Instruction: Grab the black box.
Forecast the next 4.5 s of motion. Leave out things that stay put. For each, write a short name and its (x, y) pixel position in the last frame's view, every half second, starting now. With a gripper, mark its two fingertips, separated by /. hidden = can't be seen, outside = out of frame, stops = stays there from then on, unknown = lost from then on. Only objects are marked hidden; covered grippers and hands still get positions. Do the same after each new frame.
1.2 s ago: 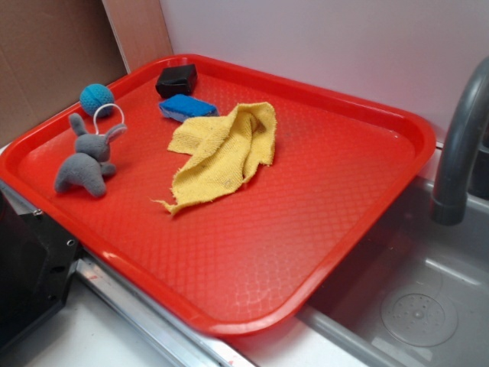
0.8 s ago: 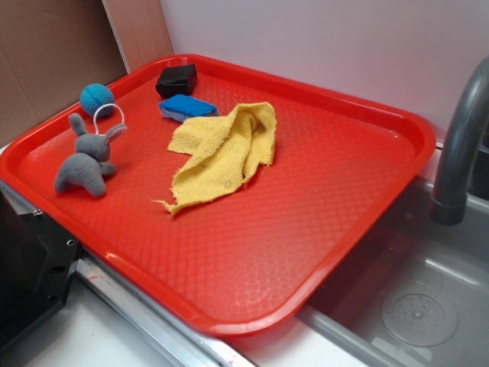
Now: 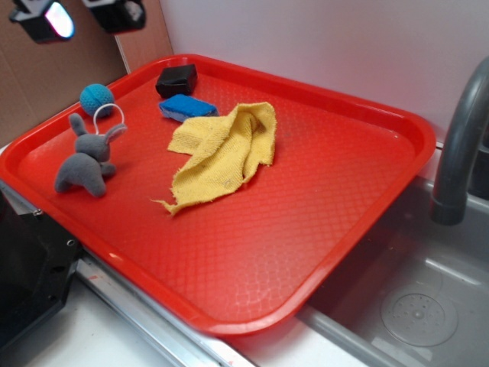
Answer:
black box: (176, 81) (176, 81) (176, 81) (177, 81) (178, 80) (179, 80) (182, 69) (186, 55) (156, 37) (107, 14)
robot's right gripper: (73, 43)/(130, 34) (127, 69)/(180, 59) (154, 73)/(202, 64) (151, 73)/(197, 64) (157, 83)/(201, 75) (163, 88)/(202, 81) (163, 89)/(203, 83) (167, 67)/(212, 67) (167, 42)/(217, 42) (98, 25)/(145, 22)

